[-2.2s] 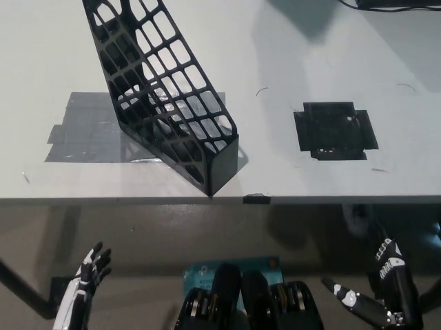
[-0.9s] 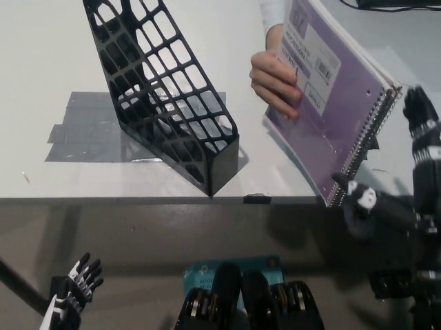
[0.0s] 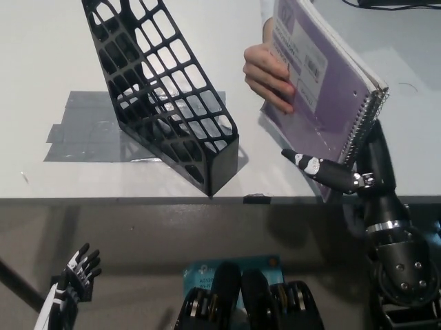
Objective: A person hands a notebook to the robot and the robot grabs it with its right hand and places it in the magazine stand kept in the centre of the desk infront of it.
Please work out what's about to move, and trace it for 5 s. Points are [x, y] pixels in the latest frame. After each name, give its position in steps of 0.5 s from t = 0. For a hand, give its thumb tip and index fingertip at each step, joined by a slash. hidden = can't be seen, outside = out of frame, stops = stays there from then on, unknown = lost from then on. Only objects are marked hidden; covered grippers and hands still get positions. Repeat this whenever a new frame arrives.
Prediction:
purple spiral notebook: [324, 91] [309, 84] [302, 67] [291, 80] [279, 72] [252, 50] [228, 37] [231, 24] [239, 12] [226, 10] [205, 14]
left robot hand: [66, 272]/[87, 244] [67, 268]/[87, 242] [67, 267]/[87, 241] [65, 263]/[85, 237] [65, 261]/[85, 234] [65, 261]/[85, 234] [65, 261]/[85, 235] [66, 261]/[86, 235] [67, 261]/[87, 236] stops
right robot hand: [283, 152]/[365, 114] [265, 148]/[347, 107] [282, 98]/[341, 89] [263, 117]/[331, 86] [266, 93]/[324, 69] [255, 48]/[318, 28] [235, 18]/[296, 4] [246, 5]/[304, 0] [270, 0]/[325, 0] [263, 0]/[318, 0] [238, 0]/[292, 0]
human hand: [293, 49]/[289, 75] [276, 41]/[271, 67] [267, 21]/[263, 43] [254, 41]/[247, 66] [227, 34]/[196, 49] outside outside outside outside outside outside

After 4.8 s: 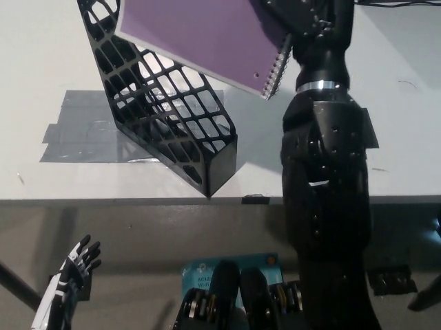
purple spiral notebook: [208, 14] [201, 14] [201, 13] [213, 11] [226, 19] [219, 31] [200, 40] [169, 71] [169, 71] [167, 71] [164, 85]
left robot hand: [70, 261]/[90, 236] [71, 260]/[91, 235] [71, 260]/[91, 234] [72, 260]/[92, 235] [73, 263]/[94, 238] [73, 264]/[94, 239] [75, 263]/[96, 239] [78, 260]/[99, 235] [79, 258]/[101, 234] [80, 254]/[101, 230] [81, 250]/[102, 225]
right robot hand: [241, 0]/[296, 0] [232, 0]/[286, 0] [233, 0]/[289, 0] [247, 0]/[301, 0] [251, 0]/[303, 0] [229, 0]/[282, 0] [201, 16]/[253, 10] [167, 0]/[203, 0] [164, 0]/[201, 0] [151, 4]/[217, 0] [146, 0]/[231, 0]

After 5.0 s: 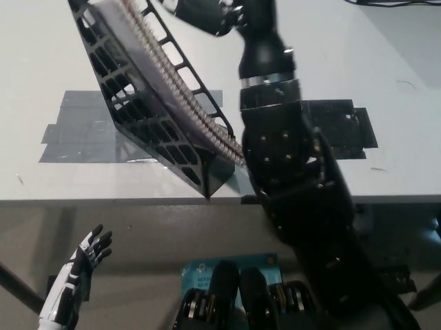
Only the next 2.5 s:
left robot hand: [81, 250]/[102, 225] [81, 244]/[103, 219] [81, 238]/[102, 214] [80, 243]/[101, 219] [83, 266]/[103, 242] [85, 277]/[105, 253]
right robot hand: [146, 0]/[231, 0] [236, 0]/[336, 0] [327, 74]/[421, 43] [336, 239]/[402, 151] [314, 306]/[366, 244] [307, 320]/[354, 251]

